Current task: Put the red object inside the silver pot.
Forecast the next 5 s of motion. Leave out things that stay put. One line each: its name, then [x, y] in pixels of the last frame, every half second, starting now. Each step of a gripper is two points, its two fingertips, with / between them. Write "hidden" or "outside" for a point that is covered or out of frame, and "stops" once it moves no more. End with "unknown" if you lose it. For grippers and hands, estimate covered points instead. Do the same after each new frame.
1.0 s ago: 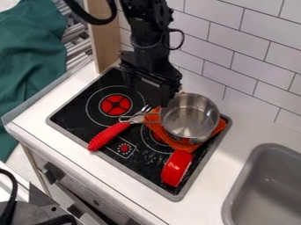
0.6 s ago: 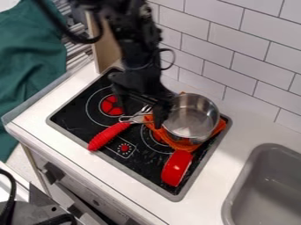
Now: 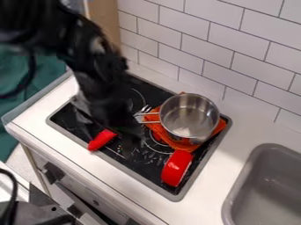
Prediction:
red round block: [177, 168] [177, 168] [177, 168] [177, 168] [177, 168] [177, 168] [171, 168] [176, 143] [190, 121] [205, 105] [200, 103]
black robot gripper: [88, 137]/[127, 156] [119, 152]/[159, 176] [166, 151]/[207, 173] [162, 155]/[202, 175] [157, 159]/[197, 176] [156, 167]/[194, 180] [156, 166]/[187, 179] [163, 140]/[191, 152] [178, 120]/[204, 131] [193, 107]/[217, 115] [187, 104]/[213, 113]

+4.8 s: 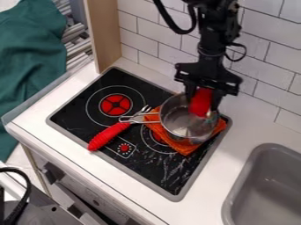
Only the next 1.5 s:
red round block: [201, 100] [198, 107] [197, 110] [197, 109]
black robot gripper: [189, 101]/[214, 110] [184, 108]/[211, 116] [173, 106]/[205, 115] [158, 95]/[196, 106]

